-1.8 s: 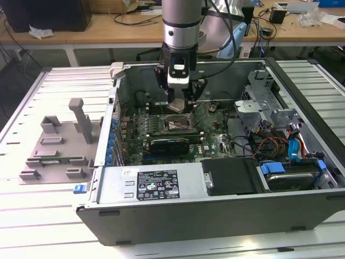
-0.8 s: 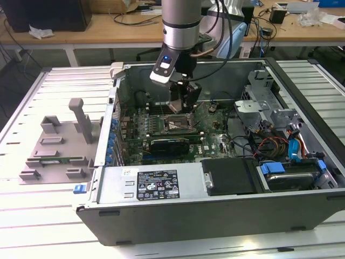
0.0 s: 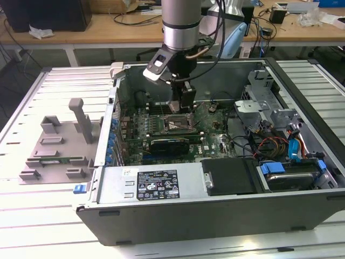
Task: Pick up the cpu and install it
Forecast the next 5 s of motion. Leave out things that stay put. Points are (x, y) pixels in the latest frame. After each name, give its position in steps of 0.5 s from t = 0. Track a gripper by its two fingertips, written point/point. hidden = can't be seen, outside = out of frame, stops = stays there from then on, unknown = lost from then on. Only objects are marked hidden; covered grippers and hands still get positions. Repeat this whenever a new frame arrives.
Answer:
square silver CPU: (177, 106) (177, 106) (177, 108) (177, 110) (177, 112) (178, 115) (178, 117) (178, 119) stops
gripper: (183, 112)/(177, 102) (182, 113)/(178, 102) (181, 114)/(179, 103) (181, 116)/(179, 105) (181, 118)/(179, 108) (181, 122)/(179, 112) (181, 125)/(179, 114) (181, 125)/(179, 115) (179, 127)/(177, 117) stops

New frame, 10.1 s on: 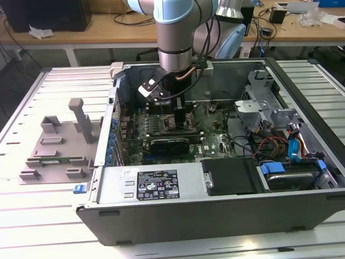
gripper: (179, 128)/(178, 116) (179, 128)/(177, 116) (179, 126)/(178, 114) (179, 125)/(178, 113) (179, 123)/(178, 118) stops

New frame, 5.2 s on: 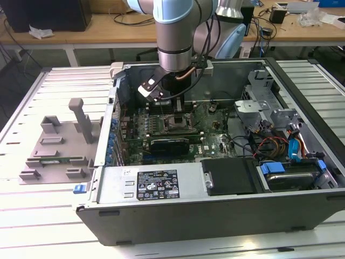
gripper: (178, 122)/(178, 121) (178, 121)/(178, 120) (178, 116)/(178, 116) (179, 108)/(179, 108) (179, 108)/(179, 108) (179, 108)/(179, 108) (179, 108)/(179, 108) (179, 108)/(179, 108) (179, 103)/(179, 103) (182, 103)/(182, 103) (189, 103)/(189, 103)

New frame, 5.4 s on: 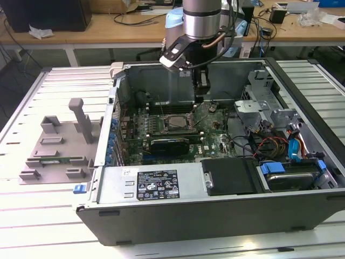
gripper: (197, 103)/(197, 103) (207, 103)/(207, 103) (212, 103)/(212, 103) (214, 103)/(214, 103) (214, 104)/(214, 103) (214, 106)/(214, 106) (213, 109)/(213, 109) (213, 109)/(213, 109) (211, 109)/(211, 109) stops

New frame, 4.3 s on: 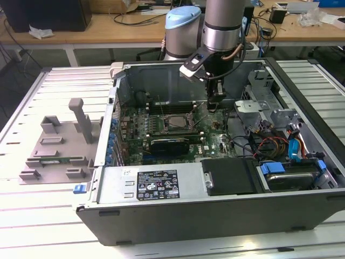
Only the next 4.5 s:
metal CPU socket retention plate: (194, 114) (194, 114) (192, 114) (190, 114) (185, 117) (180, 120) (177, 122) stops
gripper: (211, 109)/(210, 109) (209, 109)/(209, 109) (206, 109)/(206, 109) (196, 109)/(196, 109) (196, 109)/(196, 109) (191, 110)/(191, 109) (190, 111)/(190, 110) (187, 113)/(187, 112) (185, 114)/(185, 114) (184, 117)/(184, 117)

